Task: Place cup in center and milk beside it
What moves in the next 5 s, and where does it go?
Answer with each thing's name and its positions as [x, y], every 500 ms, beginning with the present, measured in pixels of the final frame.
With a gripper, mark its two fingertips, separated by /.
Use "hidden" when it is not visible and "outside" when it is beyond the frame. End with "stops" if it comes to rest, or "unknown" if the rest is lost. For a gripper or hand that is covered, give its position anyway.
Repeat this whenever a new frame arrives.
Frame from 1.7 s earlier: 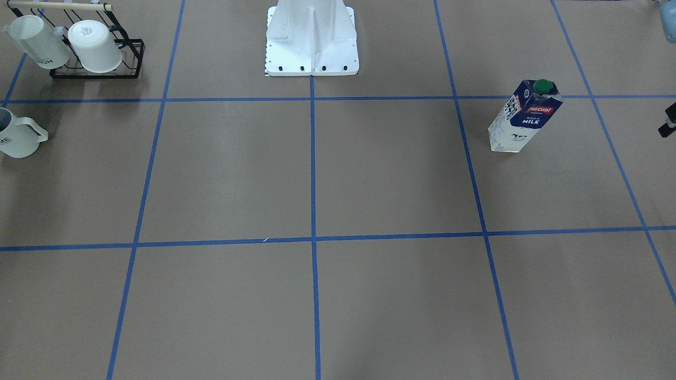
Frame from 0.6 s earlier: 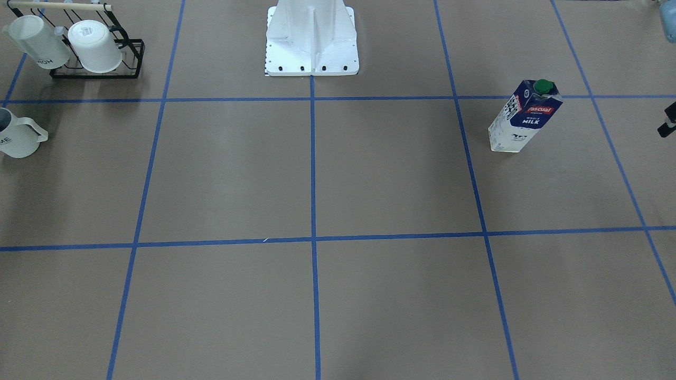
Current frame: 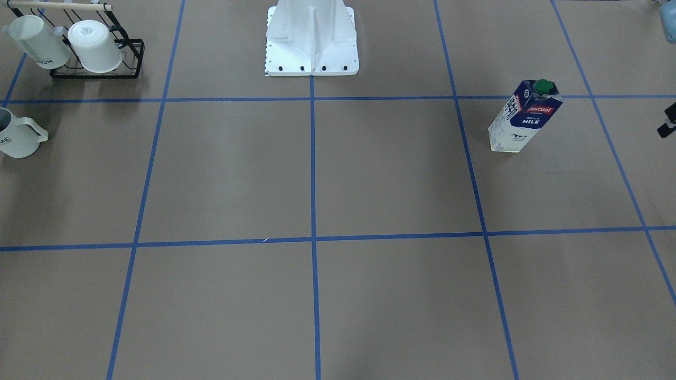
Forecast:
white mug with handle: [17, 133] [17, 133] [17, 133] [17, 133] [18, 132] [20, 131] [65, 135] [162, 148] [260, 161] [282, 175] [299, 189]
robot's right gripper: outside outside outside outside [7, 133]/outside outside [10, 142]/[8, 142] [121, 173]/[119, 174] [239, 163]/[237, 164] [291, 188]/[289, 189] [296, 200]/[294, 200]

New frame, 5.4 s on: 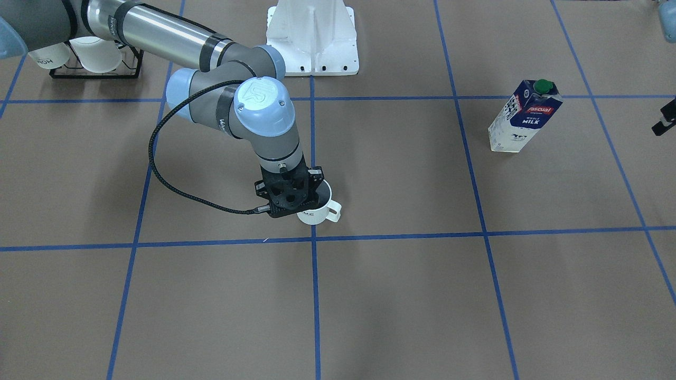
robot's left gripper: outside/[656, 133] outside/[643, 130] [626, 124]/[584, 116] [585, 113]/[545, 106] [583, 99]/[545, 95] [567, 99]/[530, 95] [567, 102]/[528, 99] [564, 104]/[527, 103] [558, 105]/[521, 104] [557, 108]/[520, 108] [554, 109]/[518, 109]
robot's right gripper: [301, 200]/[291, 202] [307, 196]/[267, 206] [190, 199]/[144, 209] [37, 184]/outside [8, 178]/outside stops

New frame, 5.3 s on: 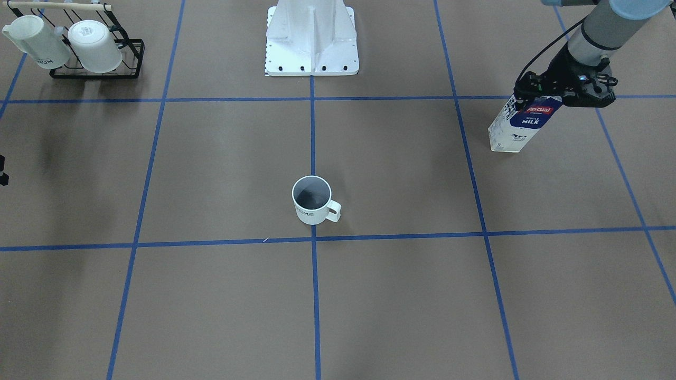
blue and white milk carton: [524, 116] [506, 135] [487, 153] [461, 177] [403, 219] [372, 236] [360, 233] [350, 230] stops
robot's left gripper: [551, 110]/[517, 109] [546, 112]/[521, 111] [534, 123]/[509, 122] [485, 166]/[455, 168] [427, 216]/[396, 220] [389, 236]/[358, 240] [374, 232]/[344, 234] [367, 225]/[337, 228] [375, 219]/[329, 223] [430, 196]/[383, 197] [538, 164]/[492, 159]
robot's right gripper: [8, 180]/outside [8, 180]/outside outside outside outside outside outside outside outside stops

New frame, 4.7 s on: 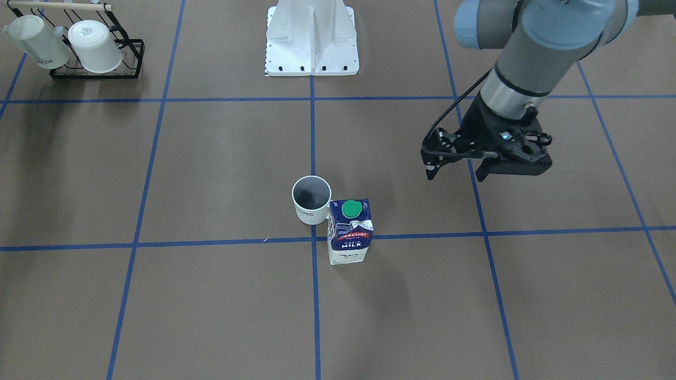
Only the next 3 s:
robot's left gripper: [475, 179]/[430, 177] [601, 156]/[554, 151] outside/[649, 119] outside/[662, 118] outside/[665, 118] outside/[669, 118] outside/[671, 119]

